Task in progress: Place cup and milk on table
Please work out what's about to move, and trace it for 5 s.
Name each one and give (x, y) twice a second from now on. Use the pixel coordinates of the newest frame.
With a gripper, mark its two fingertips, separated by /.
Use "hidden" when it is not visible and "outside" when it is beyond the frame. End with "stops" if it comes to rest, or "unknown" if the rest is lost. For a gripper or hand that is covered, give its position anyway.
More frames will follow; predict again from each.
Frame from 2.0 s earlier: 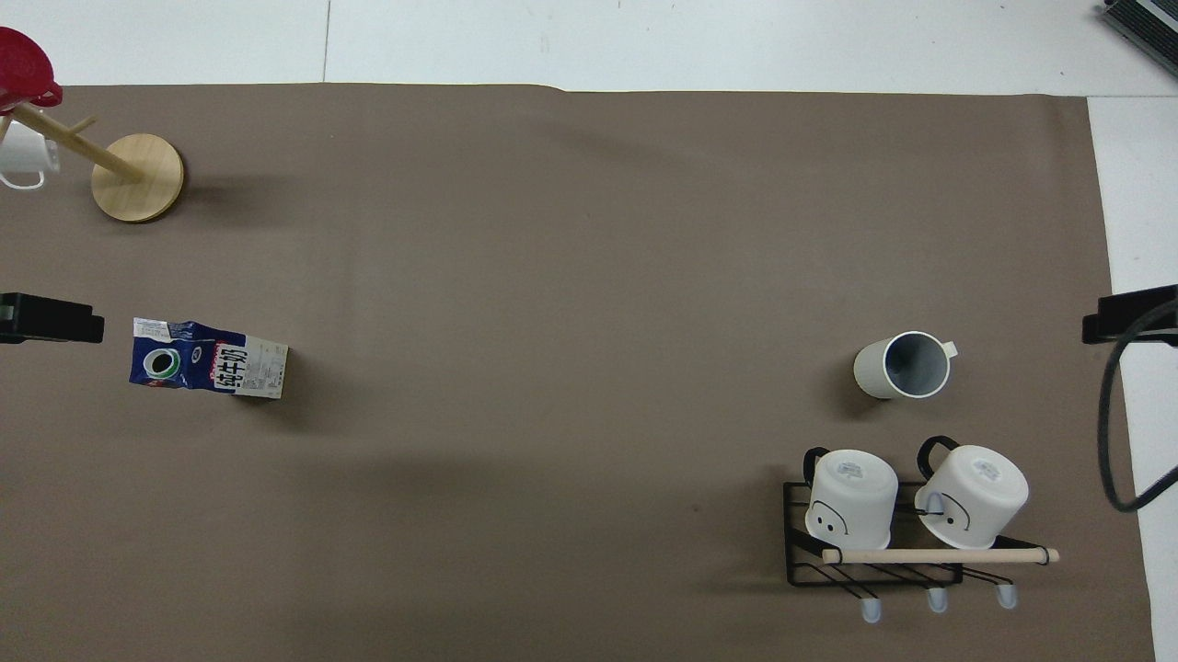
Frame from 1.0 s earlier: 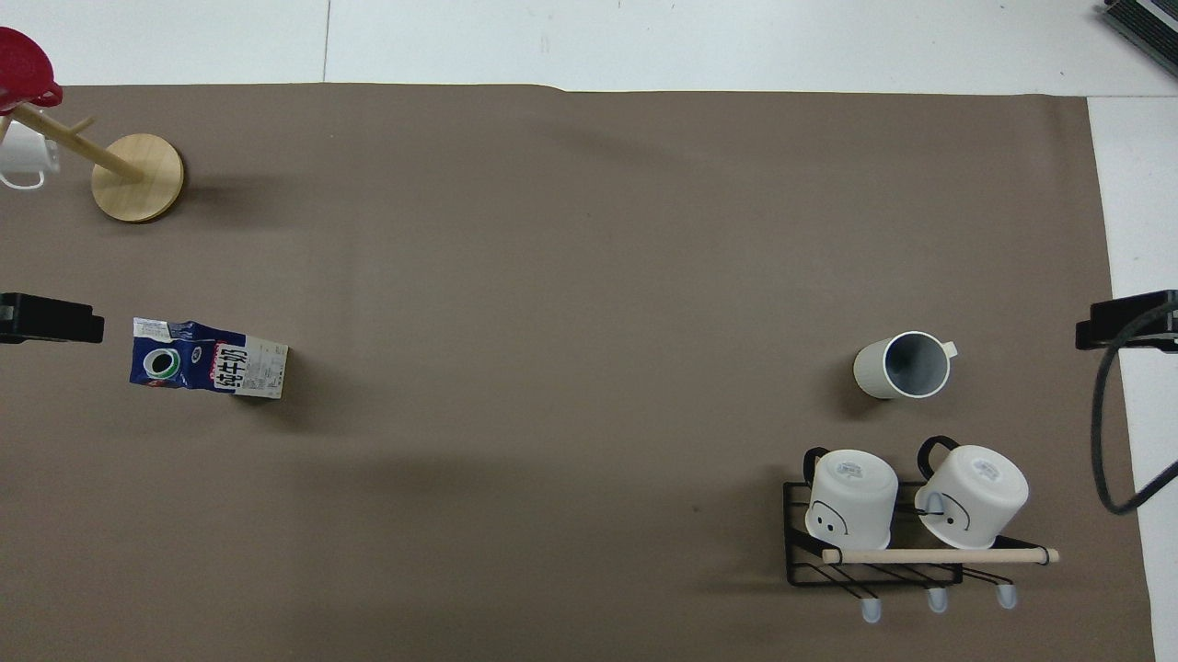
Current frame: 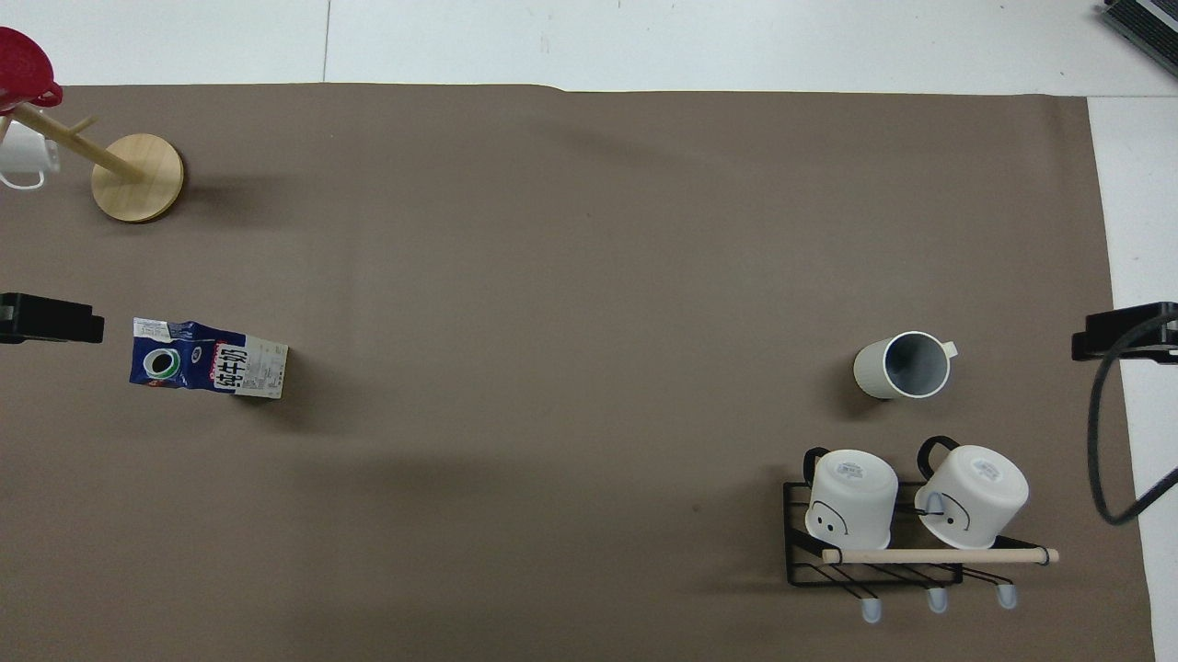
robot's right gripper: outside/(1083, 346) outside/(1080, 350) outside/(1081, 348) (1145, 344)/(1044, 330) (1070, 346)/(983, 332) (1002, 364)/(927, 352) (973, 366)/(905, 351) (960, 372)/(895, 358) (946, 372)/(909, 364) (927, 369)/(924, 368) (927, 367)/(924, 367)

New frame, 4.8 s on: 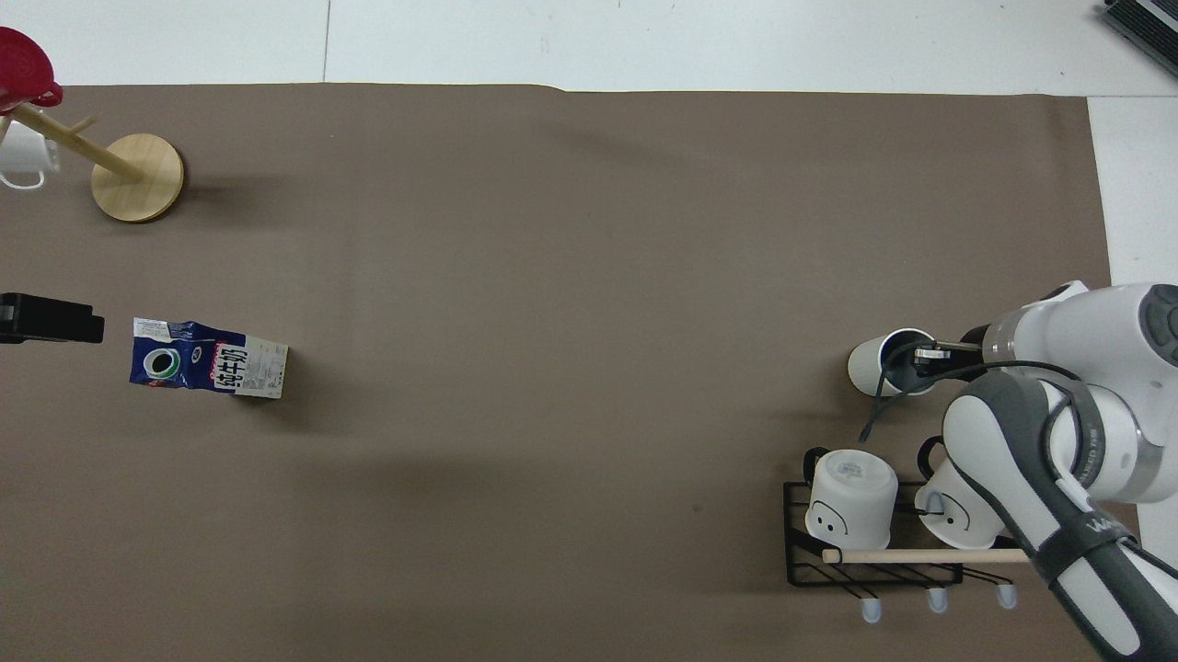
white cup with grey interior: (896, 362) (907, 346) (897, 322) (851, 302) (730, 297) (665, 305) (612, 322) (604, 328) (596, 337) stops
robot's left gripper: (91, 326)/outside (91, 326)/outside (91, 326)/outside (91, 326)/outside (91, 326)/outside (91, 326)/outside (91, 326)/outside (91, 326)/outside (91, 326)/outside (95, 326)/outside (146, 336)/(51, 324)
robot's right gripper: (926, 368)/(924, 368) (938, 353)/(935, 353) (959, 327)/(956, 327) (885, 309)/(882, 308) (763, 308)/(760, 307) (714, 304)/(710, 304) (642, 332)/(639, 331) (634, 337)/(631, 336) (624, 345)/(621, 345) (632, 352)/(609, 347) (685, 346)/(615, 327)

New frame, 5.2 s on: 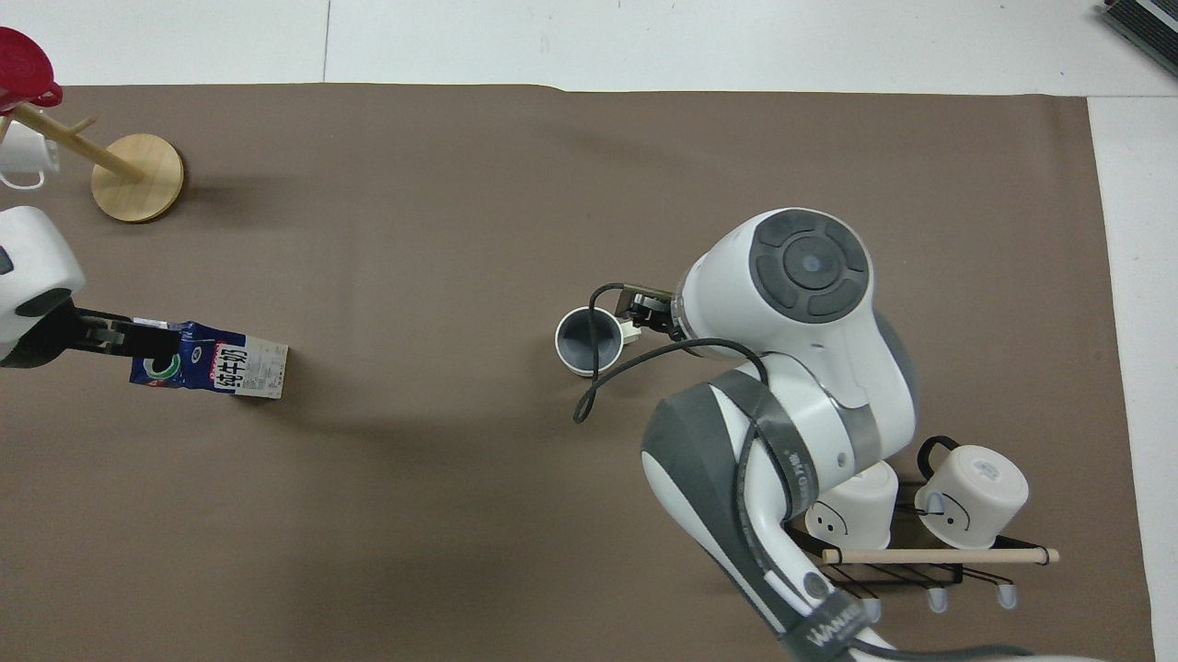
blue and white milk carton: (208, 359) (208, 359) (203, 359) (194, 357) (269, 329) (407, 343) (470, 355) (475, 350) stops
robot's left gripper: (170, 339)/(83, 322) (190, 345)/(111, 326) (195, 351)/(128, 336) (181, 348)/(141, 340) (270, 316)/(232, 315) (419, 336)/(381, 338) (479, 344)/(443, 346) (482, 338)/(437, 340) (489, 336)/(428, 338) (446, 320)/(359, 322) (258, 292)/(164, 287)
robot's right gripper: (713, 342)/(640, 319) (827, 317)/(746, 294) (965, 313)/(878, 296) (1062, 324)/(973, 307) (1143, 331)/(1043, 312) stops

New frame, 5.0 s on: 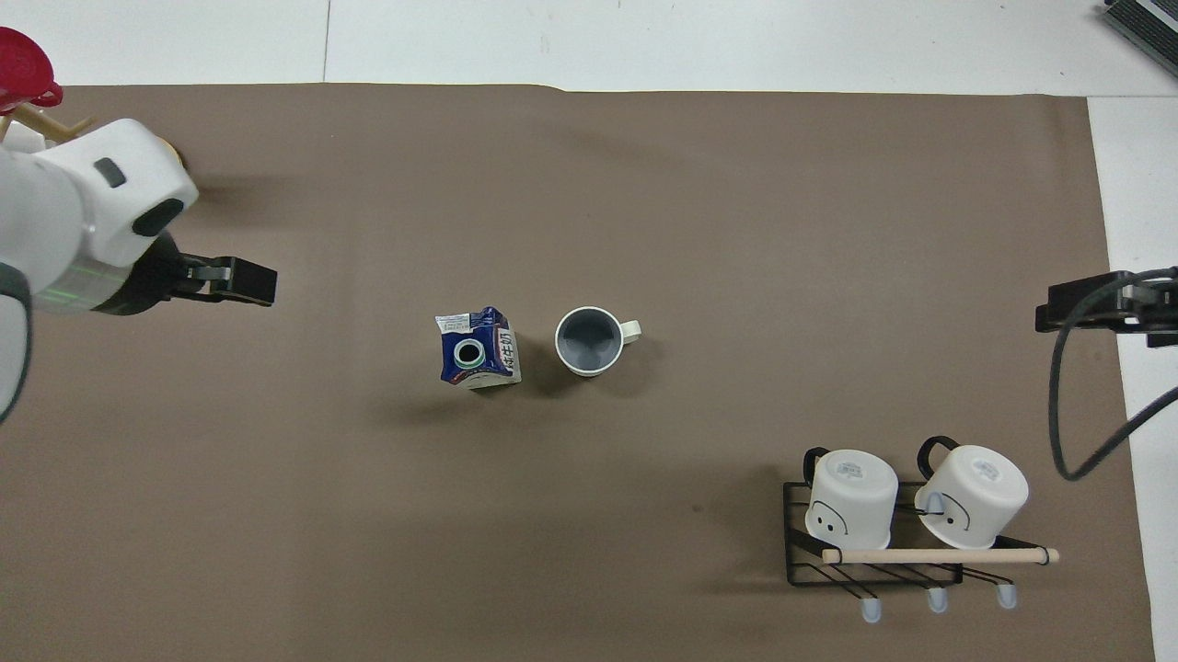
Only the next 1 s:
robot's left gripper: (254, 291)/(159, 287) (182, 291)/(84, 286) (154, 294)/(51, 290)

